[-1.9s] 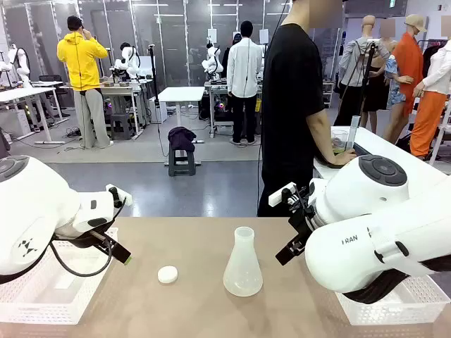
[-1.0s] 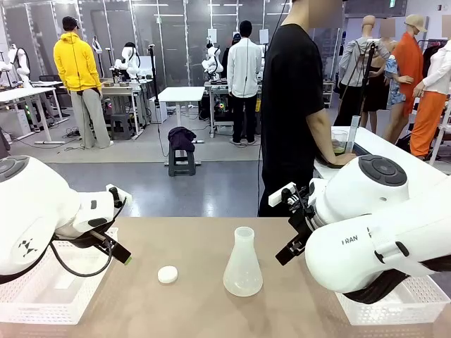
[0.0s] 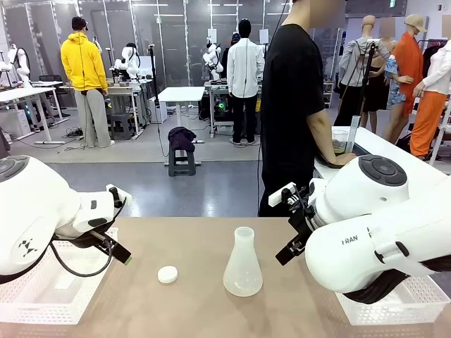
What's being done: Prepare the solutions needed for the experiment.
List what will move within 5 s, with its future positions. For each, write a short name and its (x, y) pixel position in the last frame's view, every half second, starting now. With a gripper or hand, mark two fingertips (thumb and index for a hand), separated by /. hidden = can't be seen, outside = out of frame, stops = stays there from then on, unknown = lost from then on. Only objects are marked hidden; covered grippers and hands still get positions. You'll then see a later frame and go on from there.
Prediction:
plastic graduated cylinder: (352, 139) (352, 139) (352, 139) (352, 139) (330, 136) (307, 134) (272, 134) (245, 140) (218, 146) (196, 153) (197, 165)
clear measuring cup with handle: (339, 142) (339, 142) (339, 142) (339, 142) (335, 137) (332, 133) (315, 133) (292, 139) (269, 144) (252, 152) (261, 167)
hand on the left: (352, 152)/(358, 156) outside outside (350, 144)/(354, 150) (330, 140)/(332, 146) (309, 137)/(310, 142) (273, 135)/(275, 143) (247, 141)/(247, 148) (222, 147)/(219, 154) (202, 155)/(198, 161) (204, 168)/(198, 172)
hand on the right: outside outside outside (330, 138)/(342, 139) (326, 135)/(340, 137) (322, 132)/(337, 134) (304, 133)/(324, 133) (282, 137)/(302, 139) (259, 142)/(281, 144) (243, 148)/(266, 152) (248, 163)/(276, 168)
robot's left gripper: (128, 261)/(106, 246) (139, 243)/(117, 231) (129, 219)/(114, 228) (110, 174)/(111, 206) (115, 176)/(121, 210) (116, 180)/(121, 213) stops
robot's right gripper: (304, 243)/(280, 261) (293, 228)/(265, 238) (283, 213)/(260, 196) (279, 219)/(269, 185) (273, 214)/(270, 178) (271, 215)/(267, 179) (270, 216)/(266, 181) (278, 242)/(261, 225) (278, 242)/(261, 225) (284, 244)/(266, 231) (287, 242)/(262, 238)

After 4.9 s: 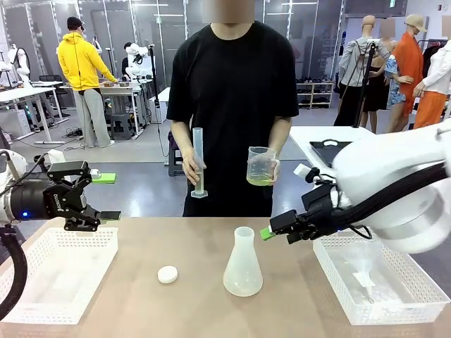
plastic graduated cylinder: (199, 163) (192, 171) (183, 176) (181, 177) (186, 179) (192, 181) (190, 184) (188, 187) stops
clear measuring cup with handle: (261, 166) (261, 170) (258, 167) (255, 168) (256, 173) (257, 179) (255, 181) (252, 184) stops
hand on the left: (205, 166)/(199, 170) (199, 173)/(193, 179) (191, 177)/(185, 184) (188, 179)/(183, 186) (193, 180)/(188, 188) (200, 182)/(195, 191) (198, 185)/(193, 193) (197, 187)/(191, 194) stops
hand on the right: (249, 162)/(276, 168) (247, 165)/(276, 171) (243, 163)/(273, 167) (239, 163)/(270, 168) (240, 167)/(270, 174) (242, 172)/(272, 180) (239, 174)/(270, 181) (236, 176)/(267, 182) stops
robot's right gripper: (287, 242)/(263, 236) (313, 232)/(286, 234) (358, 208)/(341, 223) (361, 207)/(352, 226) (362, 209)/(356, 230) (374, 221)/(386, 243) (370, 223)/(383, 243) (362, 238)/(375, 257) (359, 250)/(372, 266) (362, 260)/(368, 267) (365, 263)/(365, 263)

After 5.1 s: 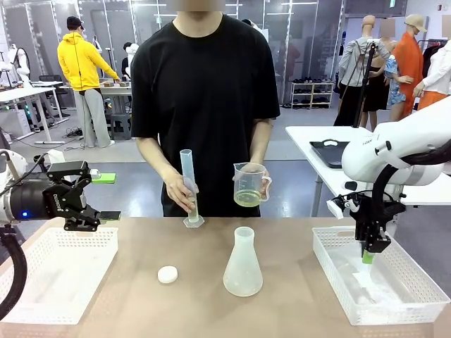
clear plastic funnel: (360, 262) (361, 258) (369, 215) (380, 171) (380, 161) (346, 148) (305, 132) (261, 134) (249, 149) (249, 152) (248, 159)
robot's right gripper: (365, 262)/(366, 262) (365, 256)/(366, 257) (370, 217)/(371, 219) (387, 171)/(387, 173) (384, 166)/(384, 168) (375, 163)/(375, 165) (311, 140)/(311, 142) (269, 142)/(269, 144) (256, 157)/(257, 160) (256, 163)/(257, 165) (256, 164)/(257, 166)

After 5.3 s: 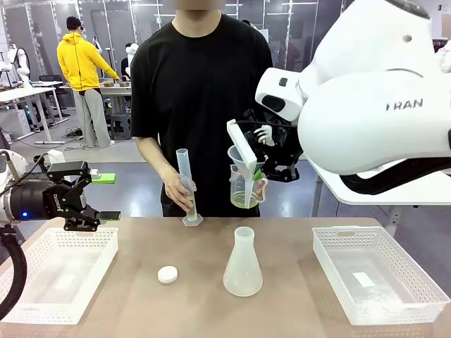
clear plastic funnel: (246, 168) (240, 185) (241, 199) (242, 210) (243, 219) (245, 226) stops
clear measuring cup with handle: (246, 186) (246, 186) (246, 186) (248, 186) (249, 186) (249, 186) (249, 186) (249, 186) (249, 185) (256, 184) (276, 179)
hand on the right: (230, 180)/(261, 184) (230, 180)/(261, 184) (230, 180)/(261, 184) outside outside outside outside outside (233, 179)/(264, 184) (239, 178)/(271, 182) (257, 180)/(293, 174)
robot's right gripper: (254, 175)/(255, 178) (247, 193)/(248, 195) (248, 205)/(249, 207) (247, 214)/(248, 216) (247, 214)/(251, 224) (247, 212)/(255, 229) (247, 211)/(255, 229) (247, 211)/(255, 229) (248, 200)/(256, 219) (268, 174)/(275, 195) (323, 197)/(324, 216)

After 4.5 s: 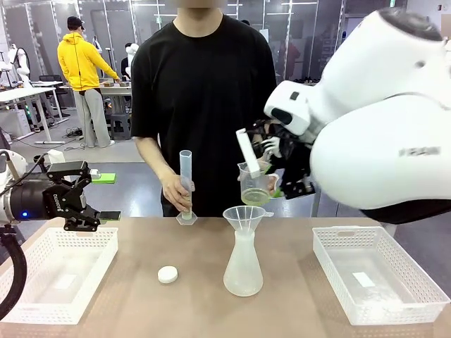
plastic graduated cylinder: (186, 188) (190, 190) (192, 191) (193, 192) (191, 192) (190, 191) (190, 190) (191, 189) (191, 188) (193, 184) (194, 184)
clear measuring cup with handle: (256, 184) (276, 179) (287, 180) (284, 187) (283, 187) (283, 187) (283, 187) (282, 185) (279, 184) (274, 184) (273, 184)
hand on the left: (194, 189)/(188, 195) (195, 184)/(192, 198) (196, 181)/(194, 200) (198, 180)/(193, 201) (197, 180)/(191, 201) (197, 181)/(190, 201) (197, 180)/(190, 200) (198, 179)/(190, 199) (200, 177)/(191, 197) (203, 175)/(193, 194) (204, 175)/(194, 194)
hand on the right: (239, 178)/(271, 182) (257, 180)/(293, 174) (268, 184)/(304, 172) (268, 188)/(297, 179) (267, 188)/(291, 179) (267, 187)/(290, 179) (266, 186)/(287, 177) (266, 184)/(283, 176) (263, 181)/(277, 174) (255, 175)/(266, 174) (252, 172)/(264, 174)
robot's right gripper: (268, 174)/(275, 195) (323, 197)/(324, 216) (329, 208)/(317, 215) (329, 209)/(318, 217) (335, 222)/(325, 216) (320, 211)/(314, 194) stops

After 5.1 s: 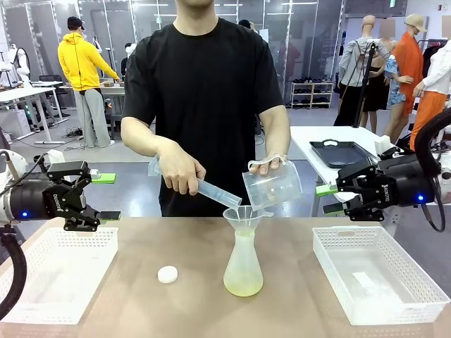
plastic graduated cylinder: (195, 184) (193, 180) (188, 181) (196, 182) (252, 179) (309, 192) (335, 218) (338, 225) stops
clear measuring cup with handle: (273, 184) (281, 163) (273, 168) (276, 173) (320, 181) (361, 206) (371, 235) (367, 243) stops
hand on the left: (204, 175)/(194, 194) (197, 175)/(199, 186) (193, 177)/(193, 186) (200, 177)/(200, 186) (254, 170)/(257, 182) (312, 183)/(314, 197) (342, 213)/(341, 226) (333, 219)/(333, 230) (230, 211)/(223, 232) (205, 214)/(201, 227) (191, 215)/(189, 224)
hand on the right: (252, 172)/(264, 174) (260, 165)/(302, 157) (254, 167)/(291, 161) (258, 169)/(290, 164) (302, 175)/(337, 166) (341, 198)/(380, 186) (350, 224)/(392, 217) (351, 214)/(392, 218) (302, 199)/(322, 205) (278, 203)/(289, 209) (269, 203)/(278, 212)
robot's right gripper: (322, 210)/(316, 192) (322, 210)/(316, 192) (322, 210)/(316, 192) (323, 202)/(315, 186) (329, 170)/(317, 163) (311, 160)/(296, 156) (311, 161)/(296, 157) (296, 173)/(282, 171) (276, 194)/(262, 194) (274, 200)/(257, 200) (268, 205)/(251, 205)

